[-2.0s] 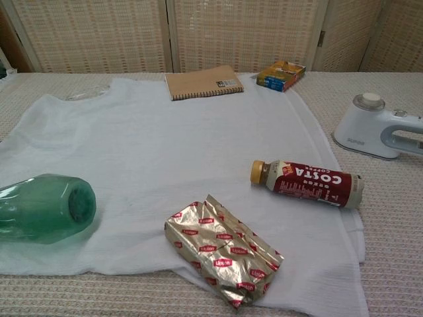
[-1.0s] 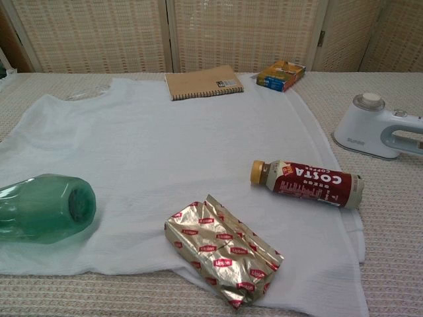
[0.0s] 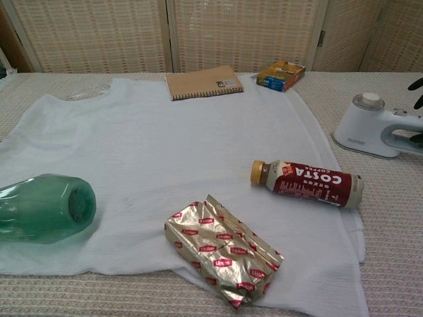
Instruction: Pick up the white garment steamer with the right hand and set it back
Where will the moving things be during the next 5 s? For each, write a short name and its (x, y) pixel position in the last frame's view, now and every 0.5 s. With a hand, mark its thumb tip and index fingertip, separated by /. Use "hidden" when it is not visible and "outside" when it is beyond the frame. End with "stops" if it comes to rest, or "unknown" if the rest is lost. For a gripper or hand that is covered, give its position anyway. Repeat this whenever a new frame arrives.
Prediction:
white garment steamer: (383, 130) (383, 129) (382, 128) (370, 114) (337, 77) (276, 89) (233, 117) (243, 126) (292, 119) (255, 116) (253, 117)
left robot hand: outside outside outside outside (62, 95)/(84, 79) (113, 129)/(126, 115) (118, 156)/(130, 133) (118, 161)/(131, 137) (118, 159)/(132, 134) (118, 155)/(132, 130) (117, 155)/(132, 129)
right robot hand: (410, 139)/(408, 89) (402, 136)/(404, 107) (395, 130)/(399, 108) (382, 118)/(383, 91) (349, 80)/(348, 50) (285, 91)/(283, 65) (239, 118)/(237, 94) (250, 129)/(247, 104) (299, 118)/(293, 96) (263, 114)/(257, 91) (260, 115)/(256, 92)

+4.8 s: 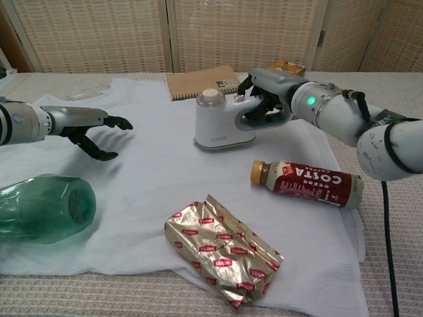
white garment steamer: (237, 119) (277, 114) (287, 108) (254, 110) (251, 117) (272, 107) (269, 112) (272, 122) (302, 116) (294, 122) (316, 129)
right robot hand: (245, 116)/(239, 93) (284, 113)/(280, 91) (294, 109)/(291, 85) (262, 112)/(258, 87) (258, 118)/(255, 95) (280, 107)/(279, 85) (276, 115)/(276, 91) (279, 126)/(276, 102) (309, 118)/(303, 95) (302, 122)/(295, 99) (324, 130)/(316, 107)

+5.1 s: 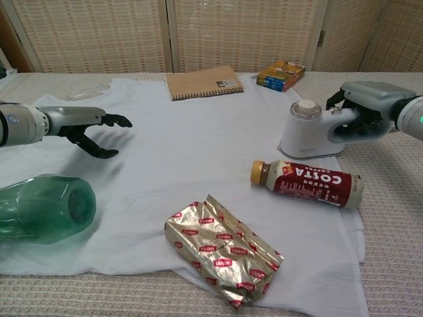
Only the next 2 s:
white garment steamer: (329, 129) (386, 111) (395, 131) stops
left robot hand: (118, 151)/(132, 125) (110, 123)/(120, 93) (77, 92)/(82, 54) (21, 92)/(26, 40) outside
right robot hand: (336, 131)/(328, 107) (398, 113)/(391, 89) (414, 137)/(406, 79) outside outside

